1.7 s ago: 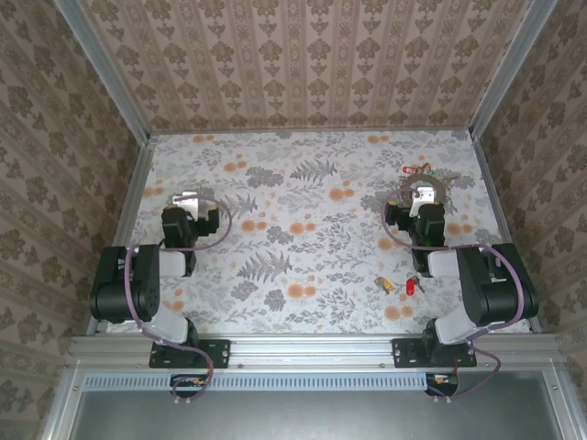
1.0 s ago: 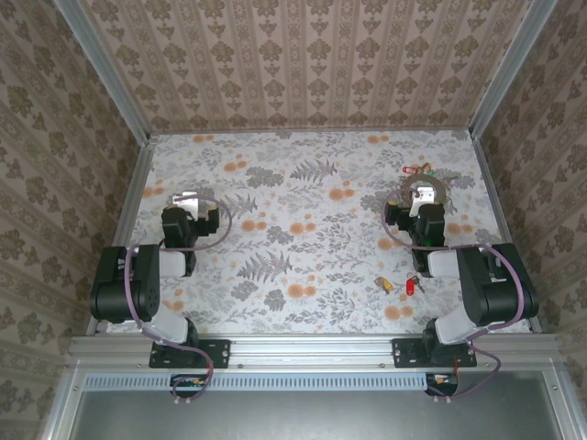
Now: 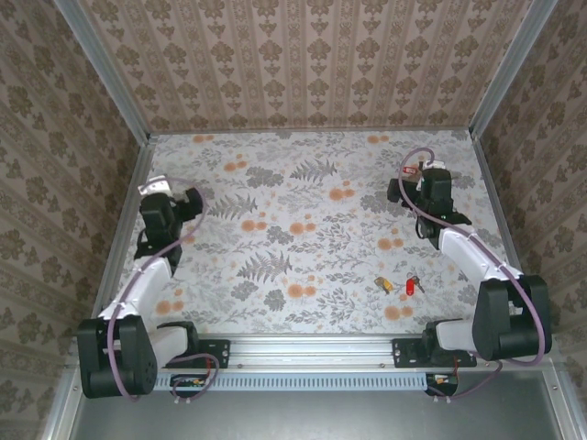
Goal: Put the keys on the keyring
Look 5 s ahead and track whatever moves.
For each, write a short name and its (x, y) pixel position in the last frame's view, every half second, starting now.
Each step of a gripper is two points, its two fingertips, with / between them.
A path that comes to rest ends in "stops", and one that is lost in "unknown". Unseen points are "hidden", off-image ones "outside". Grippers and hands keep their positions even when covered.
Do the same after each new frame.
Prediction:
large metal keyring disc: (423, 191) (423, 191) (423, 191) (418, 192) (414, 193) (379, 215) (345, 236) (323, 249) stops
robot's left gripper: (158, 200)/(190, 189) (197, 203)/(223, 192) (213, 203)/(239, 195) (238, 200)/(263, 197) (290, 198)/(315, 201) (251, 195)/(279, 193) (235, 207)/(261, 201) (281, 232)/(299, 231) (289, 236)/(305, 234) (298, 242)/(310, 241) (299, 243)/(309, 242)
robot's right gripper: (398, 183)/(430, 189) (393, 181)/(420, 191) (394, 179)/(417, 190) (389, 184)/(410, 195) (379, 188)/(399, 197) (323, 220)/(343, 218) (298, 262)/(316, 254) (348, 246)/(364, 251) (343, 245)/(355, 249) (340, 244)/(348, 248) (337, 243)/(343, 246)

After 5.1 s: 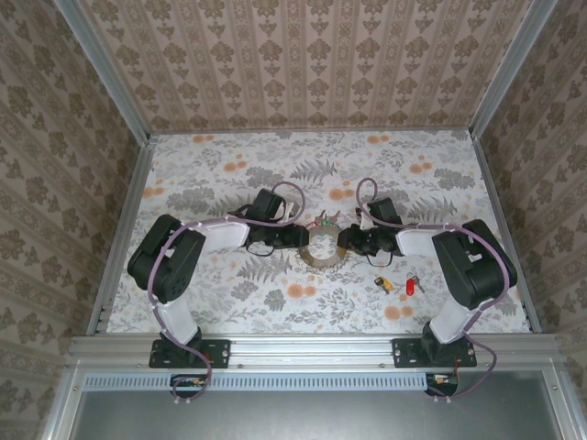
large metal keyring disc: (323, 247) (320, 237) (314, 226) (308, 215) (304, 201) (300, 185) (300, 176) stops
robot's left gripper: (299, 243)/(308, 242) (281, 231)/(299, 228) (274, 205)/(289, 201) (286, 202)/(291, 200) (289, 198)/(289, 198) (277, 176)/(277, 176) (280, 173)/(280, 173) stops
robot's right gripper: (336, 243)/(341, 245) (336, 232)/(338, 233) (331, 207)/(331, 207) (326, 205)/(327, 205) (325, 197)/(326, 197) (365, 184)/(380, 182) (342, 222)/(351, 213) (319, 223)/(324, 217) (325, 218)/(328, 214) (321, 216)/(325, 212) (318, 213)/(323, 209)

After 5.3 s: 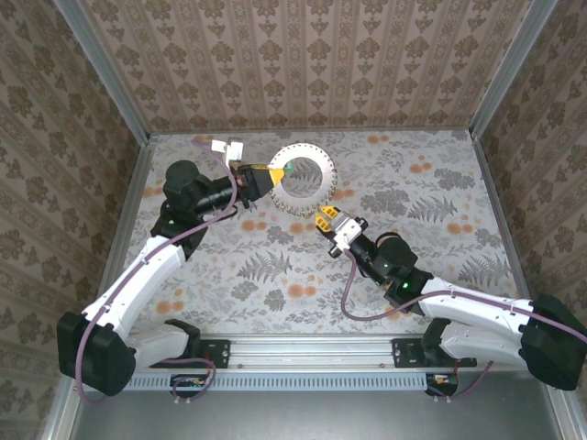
robot's right gripper: (317, 212)/(321, 208) (317, 212)/(321, 208) (312, 211)/(316, 207) (315, 209)/(320, 204) (320, 209)/(325, 205) (313, 210)/(318, 205) (317, 214)/(322, 209) (317, 214)/(322, 208) (314, 206)/(319, 202) (311, 203)/(316, 200) (310, 200)/(315, 196)

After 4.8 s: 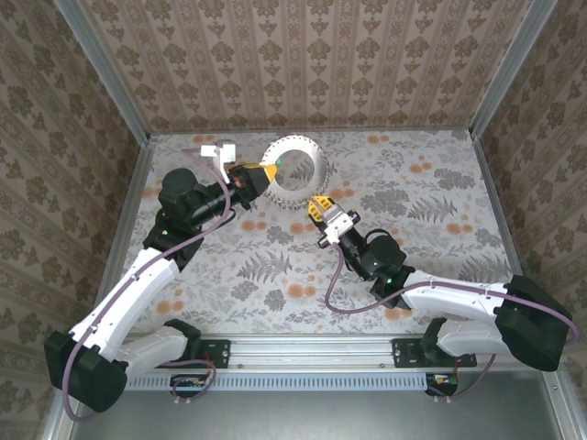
robot's left gripper: (273, 167)/(273, 167) (271, 167)/(272, 167) (271, 167)/(272, 167) (273, 168)/(273, 169) (273, 169)/(273, 170) (267, 172)/(268, 172) (270, 182)/(271, 181) (272, 182)/(273, 181) stops
robot's right gripper: (311, 201)/(315, 197) (310, 198)/(316, 194) (313, 196)/(318, 193) (316, 195)/(320, 193) (316, 197)/(317, 196) (318, 200)/(318, 200) (320, 204)/(320, 204) (320, 200)/(320, 200) (325, 197)/(325, 196) (323, 193)/(323, 193) (320, 192)/(321, 192)

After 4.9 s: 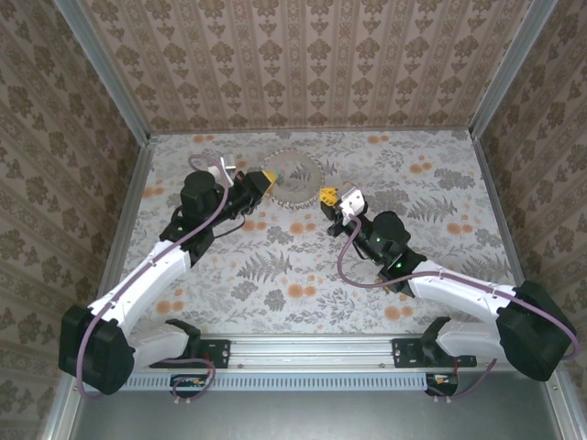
robot's left gripper: (273, 179)/(274, 178) (272, 176)/(272, 175) (273, 174)/(273, 174) (273, 168)/(274, 168) stops
robot's right gripper: (322, 191)/(323, 190) (319, 198)/(321, 196) (319, 202)/(321, 200) (325, 217)/(330, 212) (315, 219)/(319, 214) (315, 208)/(319, 204) (313, 205)/(318, 201) (313, 203)/(319, 198) (315, 202)/(319, 198) (317, 200)/(317, 200) (318, 197)/(319, 196)

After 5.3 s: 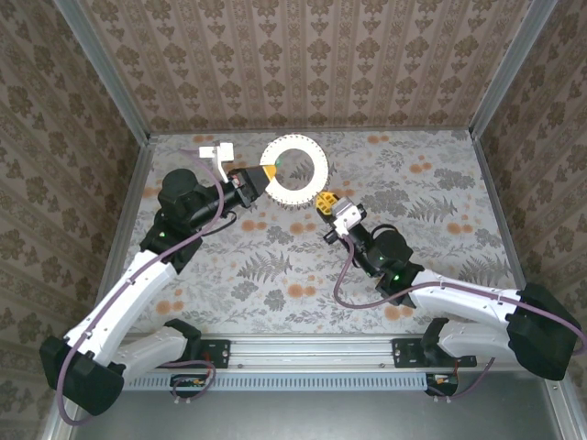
large metal keyring disc: (294, 170) (296, 172) (299, 177) (298, 183) (298, 186) (308, 205) (312, 235) (304, 263) (301, 281) (305, 273) (309, 260)
robot's left gripper: (272, 168)/(273, 168) (273, 169)/(275, 168) (275, 182)/(279, 179) (276, 188)/(276, 187) (273, 189)/(276, 186) (268, 203)/(278, 197) (250, 205)/(266, 206) (238, 205)/(257, 211) (227, 213)/(247, 217) (250, 219)/(261, 228) (275, 217)/(282, 228)
robot's right gripper: (319, 194)/(320, 194) (322, 192)/(322, 191) (323, 192)/(323, 192) (324, 204)/(324, 204) (322, 200)/(322, 200) (325, 201)/(326, 201) (312, 221)/(313, 220) (298, 249)/(298, 249) (282, 281)/(282, 281) (298, 255)/(298, 254) (304, 249)/(304, 249)

